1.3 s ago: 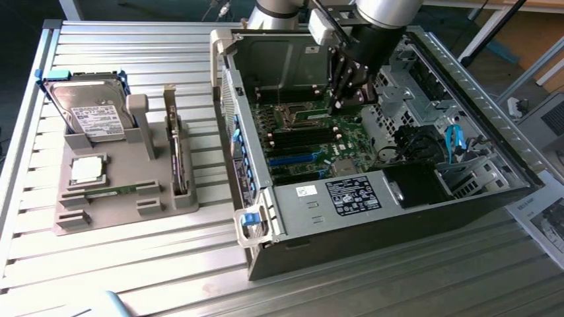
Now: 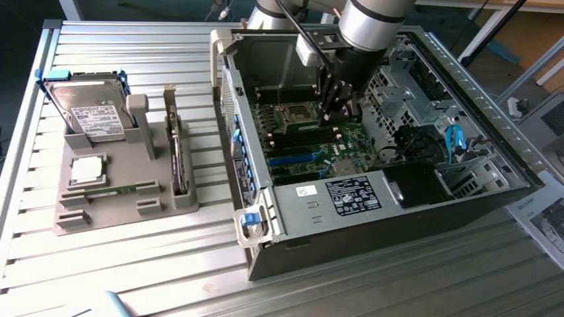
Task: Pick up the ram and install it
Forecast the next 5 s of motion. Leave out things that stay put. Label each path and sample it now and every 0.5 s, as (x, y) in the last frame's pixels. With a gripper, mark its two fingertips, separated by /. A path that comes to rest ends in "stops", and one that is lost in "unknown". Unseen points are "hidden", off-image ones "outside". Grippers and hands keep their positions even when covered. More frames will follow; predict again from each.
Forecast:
green RAM stick: (316, 123) (314, 127) (311, 130) (308, 133) stops
black robot gripper: (322, 123)/(321, 120) (319, 126)/(318, 123) (316, 129)/(315, 125) (313, 132)/(313, 128) stops

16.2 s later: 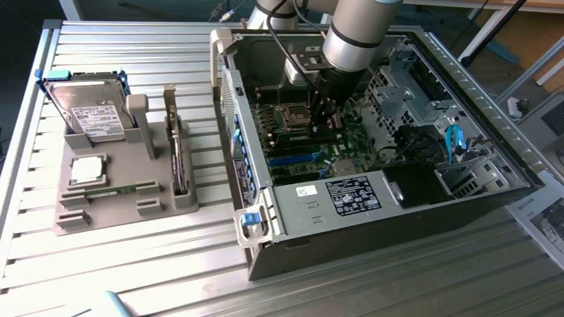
black robot gripper: (312, 135)/(311, 131) (312, 135)/(311, 131) (312, 136)/(311, 130) (313, 138)/(310, 128) (313, 138)/(310, 127) (315, 135)/(311, 124) (317, 130)/(313, 118) (320, 123)/(316, 112) (322, 117)/(318, 106) (324, 113)/(320, 102) (324, 111)/(322, 103)

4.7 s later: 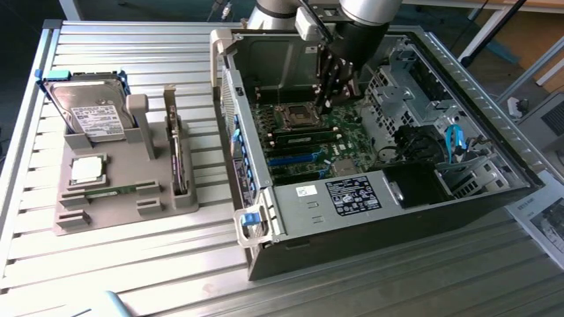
black robot gripper: (324, 112)/(321, 101) (324, 110)/(322, 104) (325, 109)/(324, 105) (327, 108)/(326, 105) (338, 108)/(337, 105) (342, 108)/(341, 105) (344, 108)/(343, 105) (344, 108)/(343, 105) (344, 109)/(343, 105) (344, 109)/(343, 106) (343, 113)/(342, 110)

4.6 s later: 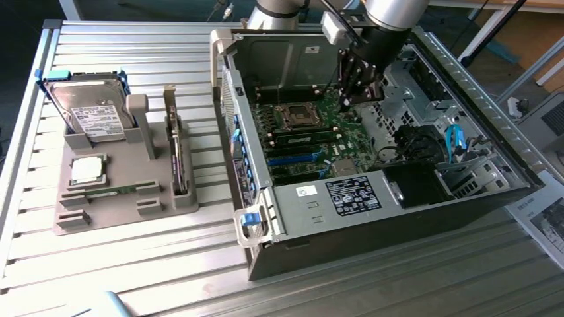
black robot gripper: (343, 111)/(342, 107) (343, 114)/(342, 111) (342, 117)/(341, 114) (340, 121)/(339, 117) (339, 123)/(338, 120) (337, 126)/(336, 122) stops

